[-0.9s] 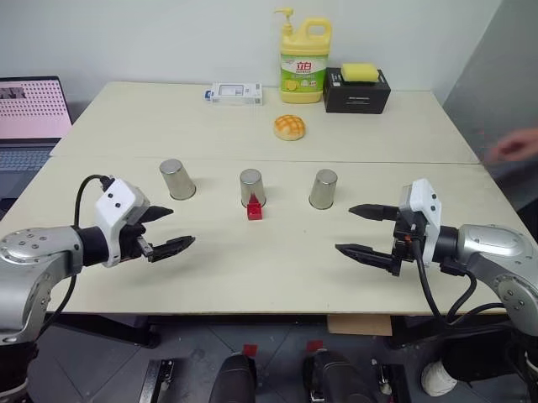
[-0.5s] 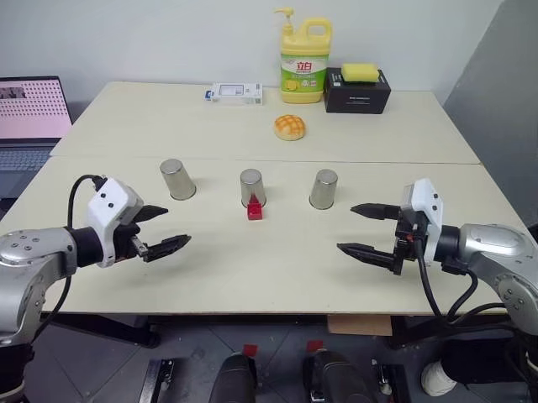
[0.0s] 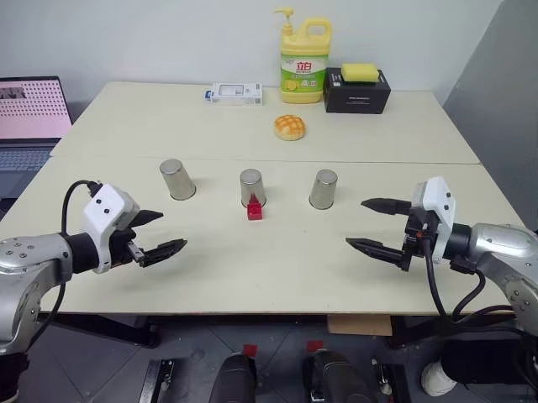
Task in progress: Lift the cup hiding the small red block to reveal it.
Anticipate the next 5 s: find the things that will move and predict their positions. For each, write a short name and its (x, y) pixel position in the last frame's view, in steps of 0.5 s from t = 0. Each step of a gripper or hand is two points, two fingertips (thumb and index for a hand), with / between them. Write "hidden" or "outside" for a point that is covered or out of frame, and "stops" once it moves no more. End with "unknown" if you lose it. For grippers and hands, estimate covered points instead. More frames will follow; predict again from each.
small red block: (255, 212) (255, 212) (255, 212) hidden hidden hidden hidden hidden hidden (189, 183) (189, 183)
steel cup: (252, 188) (252, 188) (252, 188) (256, 197) (241, 179) (212, 177) (188, 176) (188, 176) (186, 177) (150, 159) (150, 167)
steel cup: (177, 180) (177, 180) (177, 180) (177, 180) (198, 180) (232, 181) (260, 182) stops
left gripper: (164, 215)/(187, 241) (164, 212)/(188, 239) (165, 209)/(188, 237) (167, 210)/(190, 237) (164, 201)/(189, 225) (159, 185)/(186, 203) (158, 170)/(187, 183) (177, 166)/(204, 175) (178, 167)/(203, 173) (140, 149)/(165, 153) (134, 145)/(164, 147)
right gripper: (361, 203)/(346, 239) (362, 203)/(346, 239) (361, 203)/(346, 239) (361, 205)/(345, 240) (346, 204)/(331, 241) (321, 203)/(309, 243) (300, 203)/(290, 246) stops
hand on the right: outside outside (283, 168)/(257, 157) (269, 202)/(247, 196) outside outside outside outside outside outside outside

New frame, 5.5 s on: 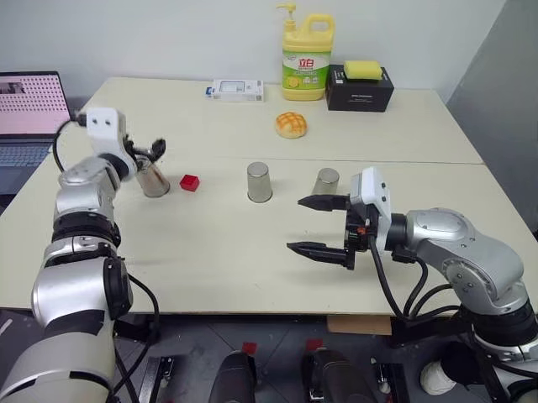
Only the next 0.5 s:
left gripper: (129, 140)/(162, 142) (133, 162)/(162, 186)
right gripper: (297, 201)/(286, 244) (317, 194)/(305, 236)

